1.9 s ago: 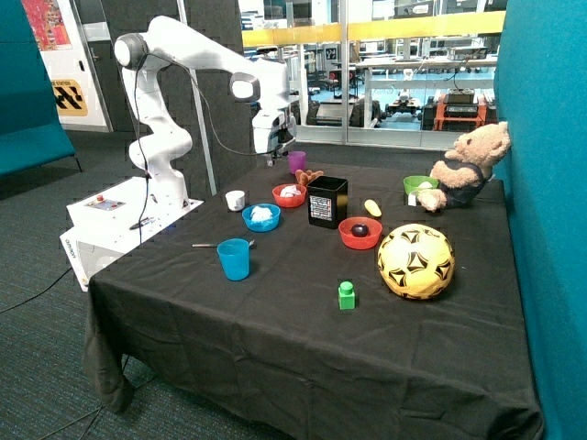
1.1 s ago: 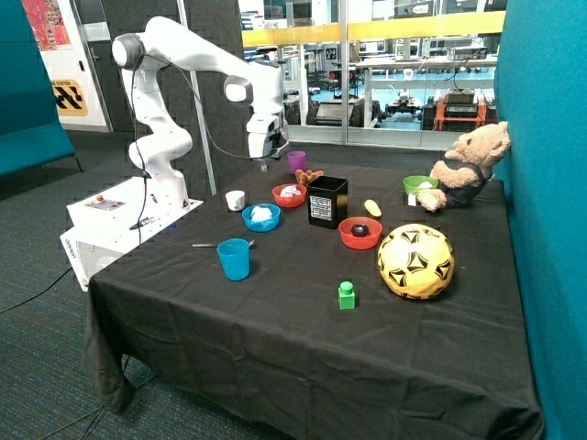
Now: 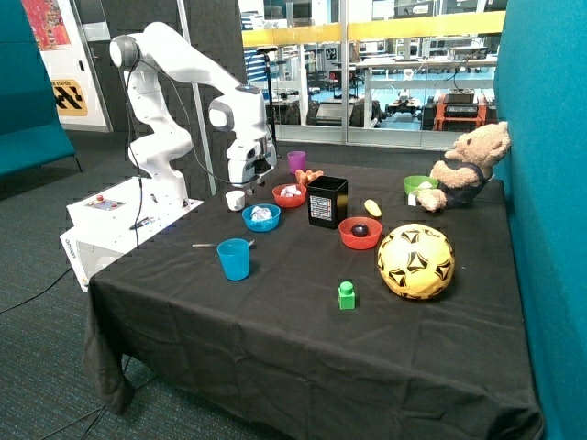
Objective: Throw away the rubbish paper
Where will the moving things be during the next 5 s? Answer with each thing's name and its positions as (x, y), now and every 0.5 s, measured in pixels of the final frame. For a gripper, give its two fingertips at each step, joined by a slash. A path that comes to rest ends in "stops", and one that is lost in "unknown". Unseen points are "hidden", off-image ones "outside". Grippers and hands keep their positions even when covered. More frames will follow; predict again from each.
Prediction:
crumpled white paper: (261, 215) (261, 215) (261, 215) (262, 215) (262, 215) (263, 215) (264, 215) (267, 214) (269, 211) (270, 198) (279, 177)
gripper: (253, 193)/(262, 187) (253, 204)/(263, 196) (253, 210)/(264, 202) (255, 215)/(265, 207) (255, 218)/(266, 210) (254, 220)/(264, 212) (259, 218)/(265, 212) (262, 216)/(266, 213) (264, 214)/(266, 213) (266, 197)/(267, 196) (275, 176)/(276, 175)

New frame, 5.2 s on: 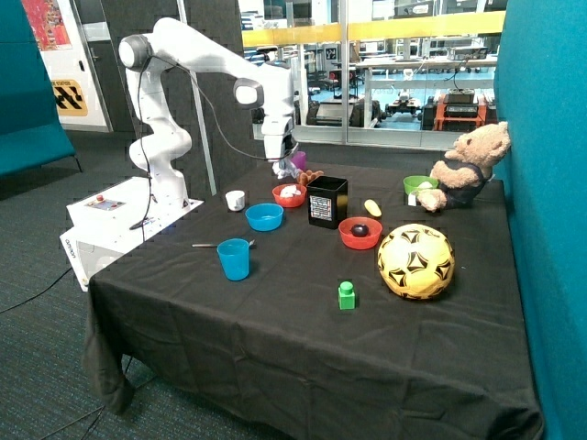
crumpled white paper: (285, 169) (301, 163) (317, 158) (326, 167) (330, 173) (331, 175) hidden hidden hidden hidden hidden
gripper: (283, 168)/(284, 167) (302, 158)/(303, 157) (315, 157)/(315, 156) (323, 165)/(323, 164) (328, 170)/(328, 169) (327, 172)/(328, 171) (325, 175)/(326, 173) (321, 180)/(325, 172) (315, 178)/(319, 168) (304, 175)/(308, 165) (294, 168)/(296, 160)

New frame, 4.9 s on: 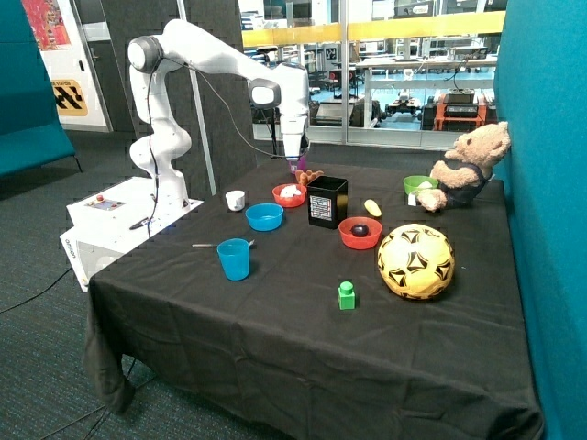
gripper: (296, 170)/(298, 161) (290, 167)/(291, 160) (285, 177)/(286, 170) (285, 184)/(286, 176) (287, 191)/(289, 182) (289, 191)/(290, 183) (289, 192)/(290, 184) (288, 190)/(289, 186) (286, 191)/(287, 187) (286, 193)/(287, 188) (291, 195)/(291, 189)

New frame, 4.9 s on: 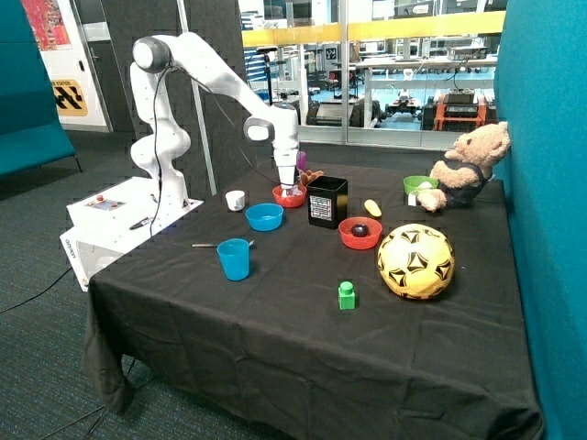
crumpled white paper: (292, 192) (293, 193) (293, 192) (293, 185) (293, 173) (299, 161) (309, 156) (318, 159) (325, 169) (328, 177) (328, 179)
gripper: (290, 195)/(290, 189) (294, 195)/(294, 191) (294, 194)/(294, 192) (292, 186)/(292, 184) (292, 172)/(292, 170) (297, 157)/(298, 155) (307, 152)/(308, 151) (317, 157)/(318, 155) (323, 167)/(324, 165) (327, 176)/(328, 174) (327, 178)/(329, 176)

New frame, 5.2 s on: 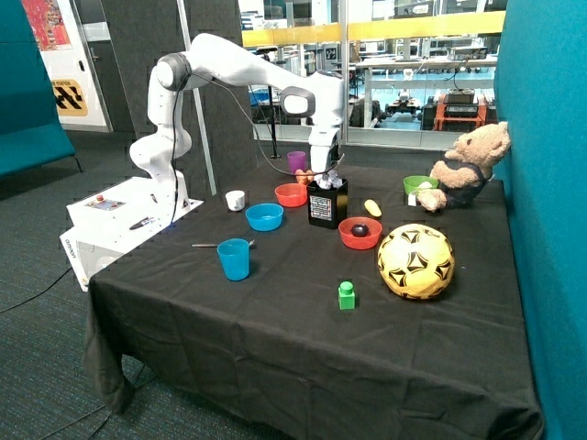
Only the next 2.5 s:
gripper: (326, 178)/(328, 176) (322, 182)/(326, 177) (319, 181)/(323, 177) (317, 177)/(321, 171) (313, 169)/(318, 162) (311, 169)/(317, 160)

